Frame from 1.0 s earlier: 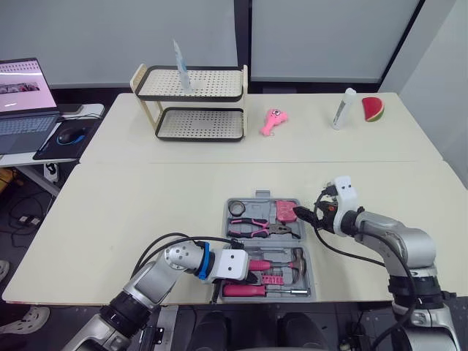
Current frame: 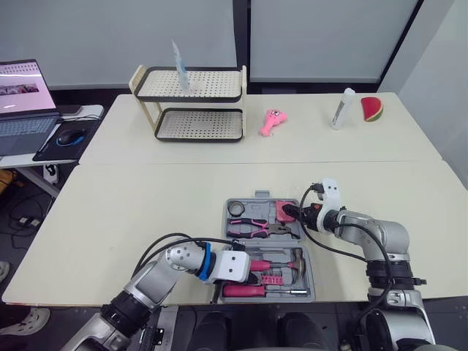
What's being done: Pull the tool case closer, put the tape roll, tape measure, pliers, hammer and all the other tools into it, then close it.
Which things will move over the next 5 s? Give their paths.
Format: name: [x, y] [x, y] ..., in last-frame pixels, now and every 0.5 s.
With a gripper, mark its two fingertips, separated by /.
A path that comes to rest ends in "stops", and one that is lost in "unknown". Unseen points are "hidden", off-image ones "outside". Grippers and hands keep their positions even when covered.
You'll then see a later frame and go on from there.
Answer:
grey tool case: [267, 249] [267, 249] [262, 248] [260, 247] [259, 248] [259, 252] [265, 265] [263, 273] stops
pink tape measure: [286, 211] [286, 211] [281, 207] [279, 204] [282, 206] [286, 216] hidden hidden hidden hidden hidden
black tape roll: [236, 208] [236, 208] [230, 206] [224, 205] [223, 208] [222, 216] hidden hidden hidden hidden hidden
pink and black pliers: [258, 228] [258, 228] [253, 227] [250, 227] [249, 228] [248, 232] hidden hidden hidden hidden hidden
left gripper: [259, 279]/[258, 282] [259, 279]/[258, 282] [255, 280]/[254, 283] [254, 281]/[254, 284] [254, 281]/[254, 284] [246, 282]/[245, 285] [192, 279]/[191, 282] [188, 270]/[187, 272] [205, 271]/[205, 273] [215, 270]/[215, 273] [200, 267]/[199, 269]
right gripper: [282, 208]/[284, 210] [277, 206]/[282, 211] [276, 203]/[287, 206] [270, 201]/[287, 195] [273, 211]/[294, 192] [271, 226]/[284, 197] [301, 266]/[302, 227] [337, 287]/[334, 249] [323, 274]/[321, 255] [314, 262]/[313, 259] [322, 258]/[321, 254]

